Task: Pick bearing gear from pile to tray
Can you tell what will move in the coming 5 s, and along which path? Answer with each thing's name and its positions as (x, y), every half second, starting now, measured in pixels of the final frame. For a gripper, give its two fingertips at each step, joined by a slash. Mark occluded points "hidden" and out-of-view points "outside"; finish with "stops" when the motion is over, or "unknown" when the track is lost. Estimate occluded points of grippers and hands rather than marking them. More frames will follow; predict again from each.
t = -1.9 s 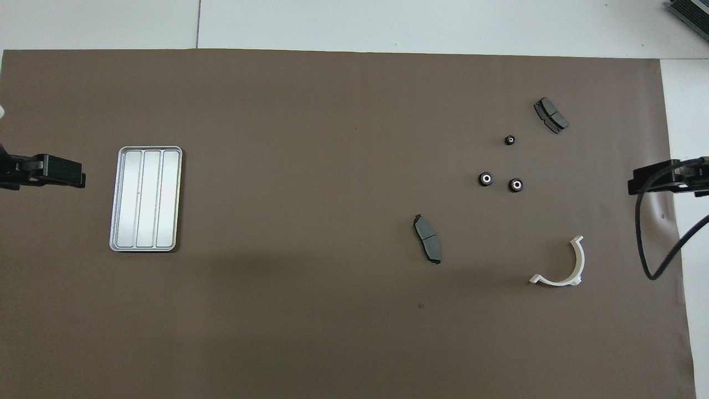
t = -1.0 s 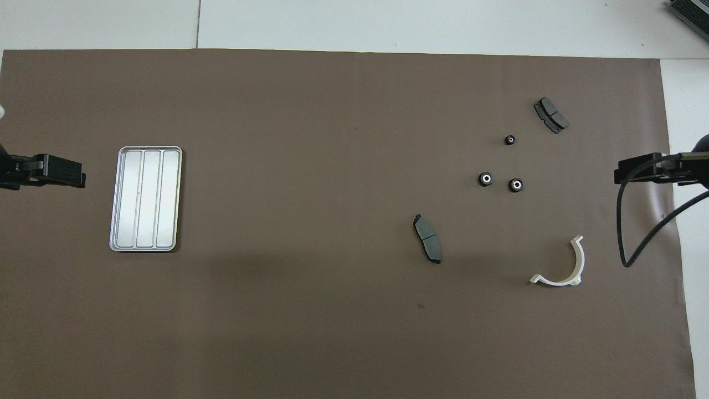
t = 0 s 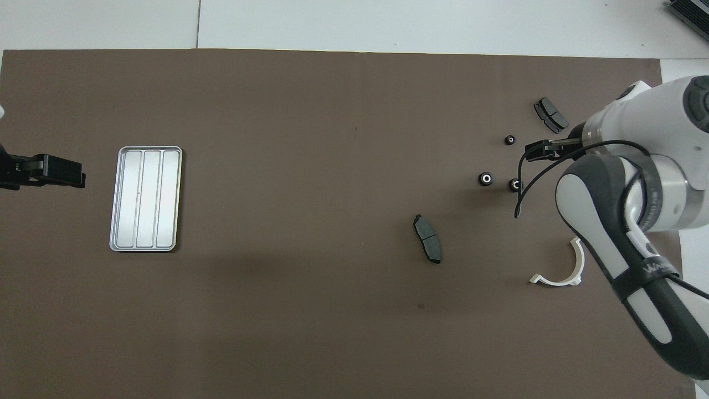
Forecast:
black bearing gear: (515, 185) (515, 185) (515, 185) (515, 185) (515, 185) (514, 179) (512, 170) (433, 167) hidden hidden (342, 207)
robot's right gripper: (560, 164)/(519, 167) (542, 177)/(504, 179) (535, 182)/(504, 185) (534, 182)/(508, 184) (532, 182)/(508, 184) (525, 182)/(512, 182) (518, 165)/(503, 165) (440, 168)/(425, 165) (367, 194)/(353, 189) (353, 206)/(340, 201) (382, 192)/(346, 179)

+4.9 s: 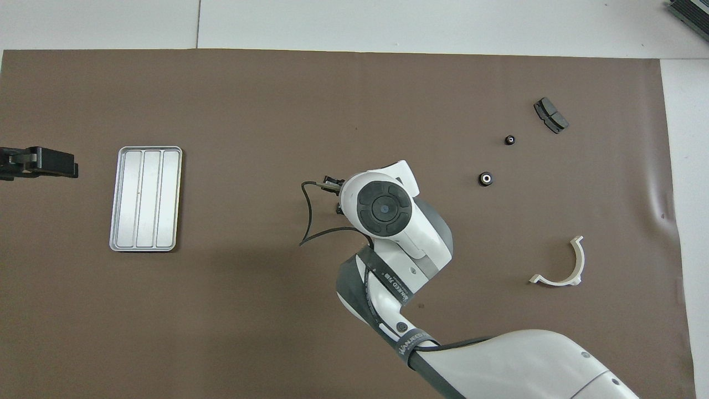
black bearing gear: (485, 178) (485, 178) (485, 178) (485, 178) (485, 178) (485, 178) (485, 178) (494, 167) (493, 164) (491, 164) (486, 163)
robot's left gripper: (67, 168)/(4, 172) (136, 156)/(98, 159) (231, 149)/(199, 155) (314, 149)/(286, 156) (351, 167)/(324, 173) (355, 185)/(330, 190) (359, 197)/(334, 202) (358, 203)/(334, 208) stops
robot's right gripper: (370, 198)/(339, 187) (463, 154)/(421, 148) (504, 161)/(464, 167) (516, 170)/(478, 176) (506, 178)/(478, 182) (496, 179)/(481, 181) (494, 177)/(480, 179) (506, 162)/(491, 163) (504, 162)/(489, 162) (501, 163)/(486, 163) (496, 164)/(481, 164)

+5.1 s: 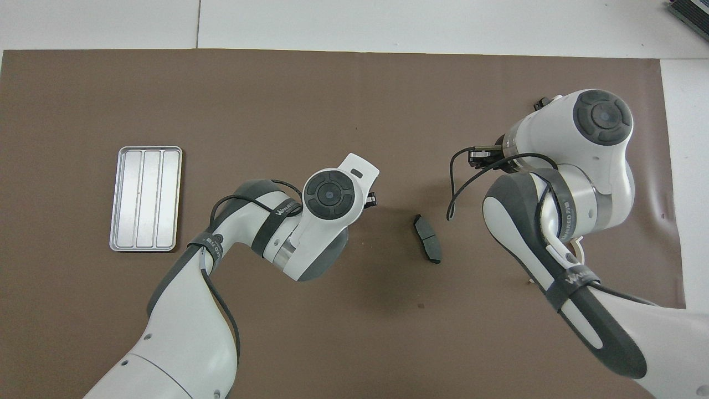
black bearing gear: hidden hidden hidden (183, 155) (137, 171) (154, 180) (157, 180) (157, 180) hidden hidden hidden
black bearing gear: (484, 163) (442, 173) hidden hidden hidden hidden (351, 214) stops
robot's left gripper: (352, 203)/(338, 206) (350, 201)/(336, 205) (299, 158)/(285, 163) (172, 151)/(155, 153) (139, 166)/(123, 167) (156, 178)/(141, 178) (159, 176)/(142, 177) (178, 157)/(151, 159) (260, 151)/(235, 156) (332, 154)/(307, 159) (357, 170)/(334, 174)
robot's right gripper: (490, 166)/(475, 165) (458, 175)/(443, 173) (437, 184)/(422, 182) (384, 201)/(369, 198) (362, 216)/(348, 214) (384, 208)/(346, 201) (464, 155)/(424, 152) (529, 133)/(489, 136) (526, 132)/(494, 136) (524, 141)/(502, 144) (522, 141)/(504, 143)

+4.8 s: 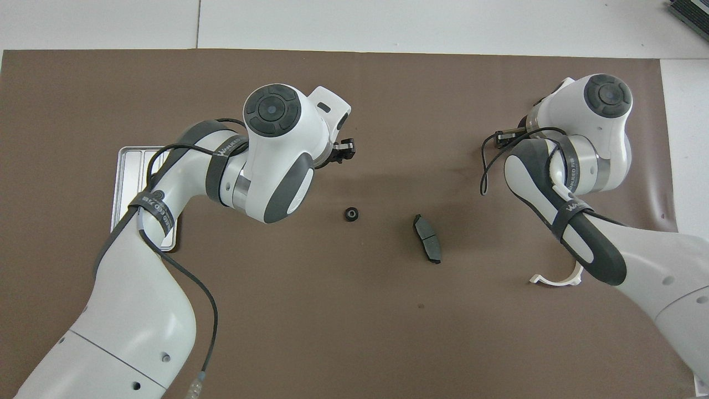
small black bearing gear: (510, 140) (510, 140) (510, 140) (510, 140) (510, 140) (510, 140) (513, 137) (522, 133) (529, 132) stops
robot's left gripper: (352, 163)/(329, 167) (362, 186)/(340, 190) (368, 204)/(346, 208) (367, 213)/(346, 219) (363, 218)/(343, 226) (364, 213)/(345, 223) (365, 213)/(346, 222) (363, 213)/(345, 222) (362, 213)/(345, 222) (359, 212)/(348, 219) (344, 192)/(332, 198)
robot's right gripper: (524, 141)/(504, 143) (522, 141)/(504, 143) (522, 139)/(504, 140) (524, 140)/(506, 141) (525, 140)/(507, 141) (521, 140)/(512, 140) (521, 138)/(512, 138) (536, 132)/(526, 132) stops

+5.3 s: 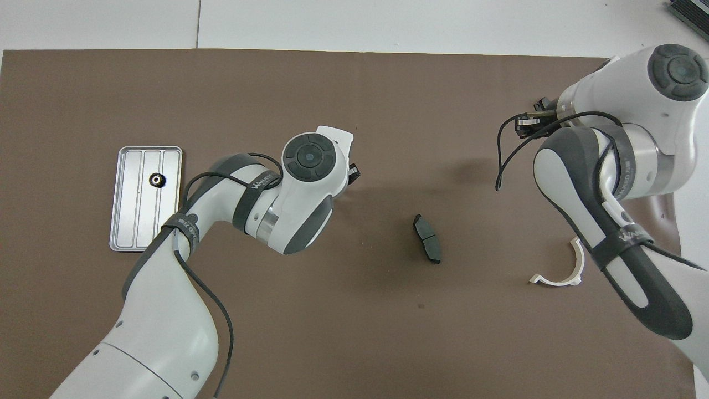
black bearing gear: hidden (208, 150) (156, 155) (134, 179) (134, 209) (138, 209) hidden hidden (138, 209) stops
small black bearing gear: (525, 131) hidden hidden hidden hidden (353, 212) stops
robot's left gripper: (308, 164)/(295, 171) (210, 149)/(197, 152) (141, 164)/(127, 165) (129, 198)/(115, 198) (138, 213)/(120, 213) (152, 196)/(127, 198) (235, 173)/(213, 179) (311, 164)/(290, 170) (340, 161)/(320, 167) (358, 164)/(338, 169) (370, 187)/(351, 192)
robot's right gripper: (516, 139)/(505, 138) (419, 174)/(408, 173) (362, 206)/(352, 204) (364, 211)/(355, 209) (378, 211)/(345, 206) (450, 155)/(408, 147) (524, 133)/(478, 127) (605, 142)/(551, 137) (685, 178)/(624, 171) (681, 188)/(619, 182) (680, 189)/(618, 182)

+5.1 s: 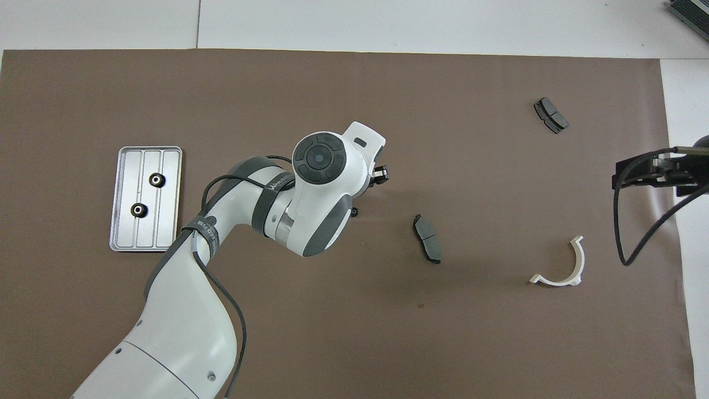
robot's left gripper: (370, 189)/(351, 193) (371, 203)/(352, 208) (371, 214)/(353, 220) (370, 218)/(352, 225) (370, 219)/(353, 226) (371, 224)/(354, 231) (366, 219)/(351, 227) (366, 211)/(352, 219) (363, 210)/(351, 217) stops

